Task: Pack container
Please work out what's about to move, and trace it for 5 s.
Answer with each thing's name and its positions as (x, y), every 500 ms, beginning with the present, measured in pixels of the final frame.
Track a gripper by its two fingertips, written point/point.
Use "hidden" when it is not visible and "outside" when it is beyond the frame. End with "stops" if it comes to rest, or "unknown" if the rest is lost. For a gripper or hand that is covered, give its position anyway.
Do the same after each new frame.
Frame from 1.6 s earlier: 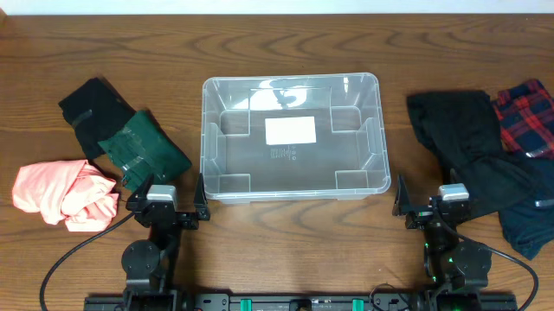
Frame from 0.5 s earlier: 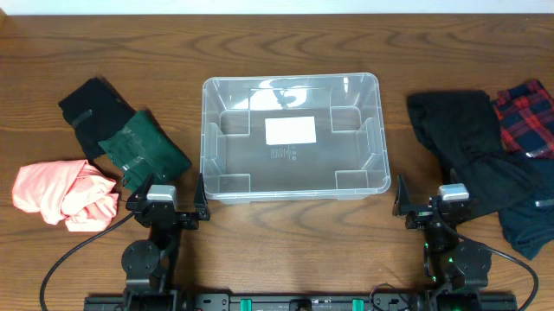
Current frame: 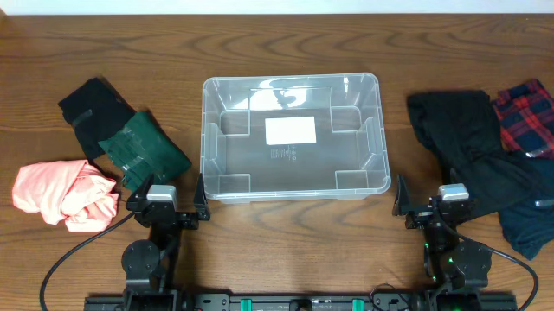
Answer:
large black garment: (472, 153) (472, 153) (472, 153) (472, 153) (472, 153) (473, 153) (407, 96) (328, 77) (286, 122) (291, 138) (292, 141)
robot's left gripper: (153, 174)/(200, 177) (153, 177)/(198, 177) (139, 168)/(188, 164) (140, 165)/(184, 154) (140, 165)/(184, 155) (140, 165)/(184, 155) (136, 166)/(181, 155) (102, 186)/(143, 162) stops
robot's right gripper: (401, 176)/(449, 171) (408, 170)/(454, 169) (433, 125)/(487, 130) (430, 133)/(478, 133) (432, 156)/(474, 149) (457, 150)/(464, 149) (441, 73)/(450, 72) (315, 98)/(321, 92) (290, 147)/(294, 139) (321, 95)/(364, 66) (490, 99)/(542, 107)

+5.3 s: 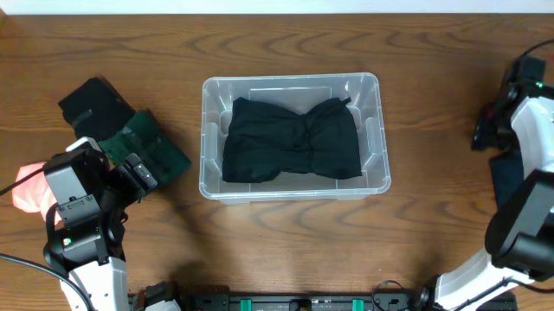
navy folded garment: (528, 203) (528, 203) (529, 202) (530, 200) (531, 198) (532, 196) (532, 194) (492, 108) (341, 99) (306, 155) (307, 166)
robot's right gripper: (488, 150)/(536, 157) (474, 183)/(518, 193) (493, 188)/(535, 200) (507, 209)/(521, 214) (509, 204)/(530, 213) (511, 186)/(521, 190) (515, 188)/(515, 188) (494, 108)/(494, 108) (350, 96)/(350, 96) (308, 163)/(308, 163) (294, 175)/(311, 154)

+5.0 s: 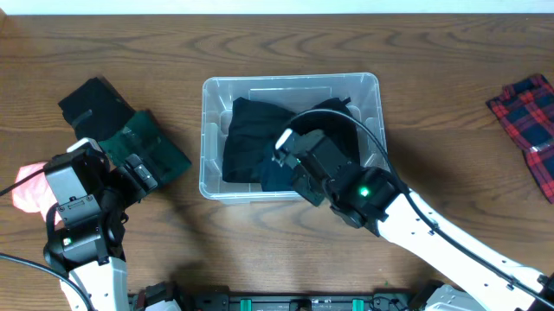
red plaid garment: (532, 130) (532, 130) (532, 130) (532, 130) (532, 130) (532, 130) (532, 130) (532, 130) (533, 124) (518, 91) (366, 78)
robot's right gripper: (294, 175)/(311, 154) (308, 133)/(308, 133) (299, 182)/(303, 179) (301, 165)/(307, 160) (421, 89)/(466, 88) (494, 124)/(541, 121) (499, 129)/(544, 122) (516, 150)/outside (537, 145)/(551, 145) (525, 112)/(531, 111) (380, 75)/(385, 72)

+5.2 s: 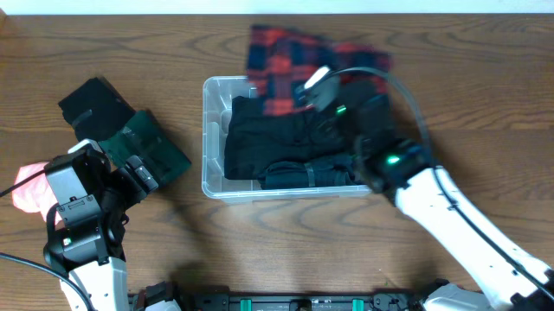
red plaid garment: (316, 73) (287, 126) stops
pink garment: (67, 194) (67, 194) (67, 194) (67, 194) (67, 194) (67, 194) (68, 194) (72, 191) (89, 162) (174, 104) (309, 105)
robot's left gripper: (102, 190)/(142, 165) (102, 190)/(142, 166) (102, 190)/(143, 165) (102, 190)/(143, 166) (101, 188)/(142, 164) (60, 207)/(93, 171) (40, 220)/(59, 181) (66, 210)/(76, 187) (61, 171)/(62, 169) (183, 103)/(185, 103) (321, 115)/(323, 115)
robot's right gripper: (331, 95)/(335, 91) (297, 140)/(300, 136) (286, 90)/(304, 75) (260, 147)/(270, 139) (272, 123)/(290, 111) (377, 91)/(411, 85) (388, 98)/(422, 93) (388, 102)/(421, 96) (400, 97)/(433, 92) (452, 96)/(488, 101) (452, 97)/(488, 103)

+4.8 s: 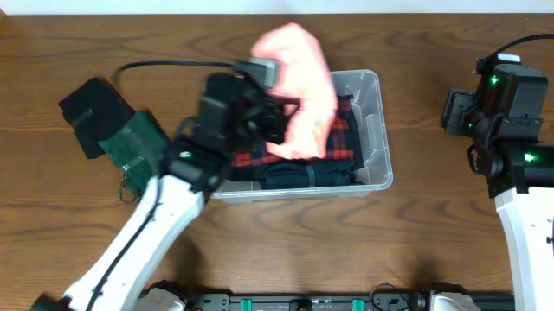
pink garment: (294, 92) (338, 130) (342, 136) stops
green folded garment: (145, 153) (145, 153) (145, 153) (145, 153) (147, 153) (156, 153) (167, 122) (268, 115) (295, 122) stops
robot's left gripper: (292, 100)/(295, 101) (336, 137)/(338, 138) (276, 111)/(313, 117) (75, 156)/(106, 123) (114, 169)/(138, 144) (141, 151)/(142, 150) (141, 116)/(143, 115) (279, 101)/(282, 102) (282, 123)/(306, 125) (197, 79)/(232, 75) (55, 128)/(85, 98)

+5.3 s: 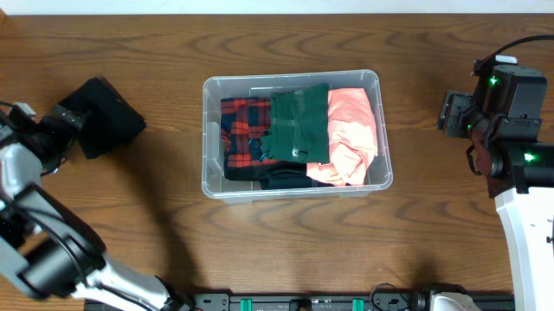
small black folded garment: (100, 117) (100, 117) (120, 106) (141, 93) (203, 117) (231, 133) (231, 135) (231, 136) (233, 137) (236, 139) (237, 140)
robot's left gripper: (60, 146)/(81, 116) (71, 137)/(90, 110) (107, 116)/(108, 115) (99, 90)/(100, 89) (205, 123)/(206, 123) (226, 131)/(228, 132) (188, 113)/(226, 116) (191, 122)/(193, 122) (203, 145)/(204, 145) (229, 150)/(230, 150) (227, 157)/(228, 157)

